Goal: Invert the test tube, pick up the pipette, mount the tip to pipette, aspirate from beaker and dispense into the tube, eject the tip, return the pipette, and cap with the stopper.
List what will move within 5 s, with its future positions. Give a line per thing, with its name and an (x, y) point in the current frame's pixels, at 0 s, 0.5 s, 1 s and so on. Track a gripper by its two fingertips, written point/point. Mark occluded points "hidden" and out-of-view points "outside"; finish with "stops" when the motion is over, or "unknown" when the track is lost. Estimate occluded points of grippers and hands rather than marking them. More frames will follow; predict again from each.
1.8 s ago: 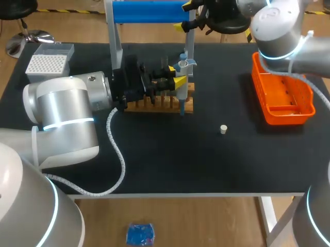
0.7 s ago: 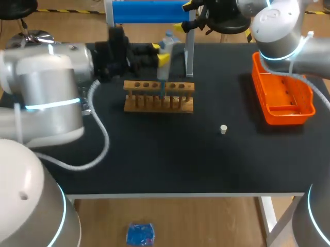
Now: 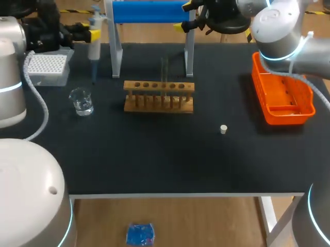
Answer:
white and blue pipette: (95, 43) (106, 33) (117, 24) (126, 19) (129, 18) (129, 17) (128, 17) (129, 17) (129, 17) (129, 19) (130, 20)
robot's left gripper: (95, 28)/(99, 31) (96, 19)/(102, 22) (114, 9)/(120, 11) (125, 5)/(132, 6) (125, 7)/(132, 8) (123, 10)/(130, 11) stops

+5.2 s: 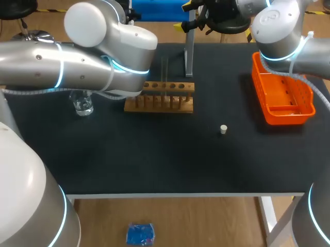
robot's left gripper: (124, 10)/(131, 11) (124, 12)/(139, 14) (122, 7)/(146, 10) outside/(154, 7) (144, 14)/(160, 27) (142, 41)/(148, 56) (139, 54)/(152, 70) (133, 55)/(153, 69) (136, 52)/(155, 66) (138, 51)/(155, 65) (141, 51)/(158, 65)

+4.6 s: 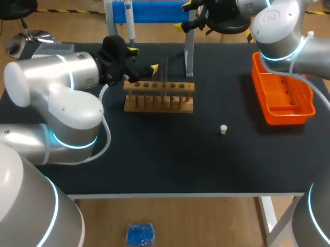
robot's right gripper: (173, 27)/(181, 10) (173, 27)/(181, 10) (182, 38)/(189, 22) (215, 82)/(220, 64) (230, 104)/(234, 84) (231, 104)/(235, 84) (227, 115)/(231, 96) (223, 126)/(227, 108) (223, 136)/(227, 118) (221, 138)/(225, 121) (220, 136)/(223, 124)

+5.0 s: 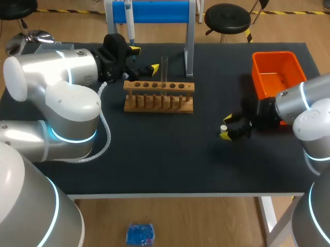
small white stopper: (223, 129) (223, 129) (223, 129) (223, 129) (223, 129) (223, 129) (223, 127) (218, 96) (218, 77) (214, 68) (196, 60)
robot's right gripper: (220, 136)/(223, 124) (219, 135)/(222, 126) (219, 135)/(221, 125) (218, 134)/(220, 125) (218, 134)/(221, 126) (219, 131)/(220, 128) (219, 128)/(220, 125) (214, 96)/(215, 92) (213, 76)/(214, 72) (215, 75)/(216, 71) (187, 56)/(188, 52)

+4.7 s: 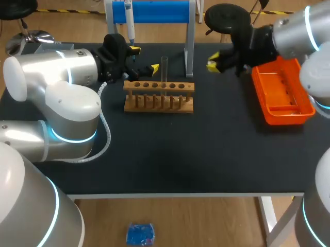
small white stopper: (211, 65) (185, 56) (168, 51) (164, 53) (164, 55) stops
robot's right gripper: (205, 66)/(207, 62) (175, 50)/(176, 46) (162, 52)/(163, 49) (160, 54)/(161, 51) (161, 57)/(162, 53) (160, 59)/(161, 55) (160, 58)/(161, 55) (160, 63)/(162, 57) (158, 55)/(164, 39) (160, 51)/(162, 46) (159, 50)/(159, 50)

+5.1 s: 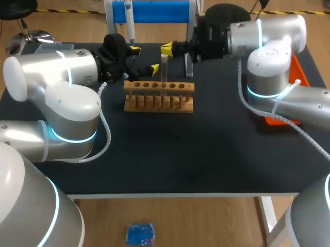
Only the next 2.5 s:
robot's right gripper: (160, 50)/(160, 50) (160, 53)/(160, 53) (160, 55)/(160, 55) (160, 55)/(160, 55) (162, 49)/(162, 47) (171, 46)/(173, 29)

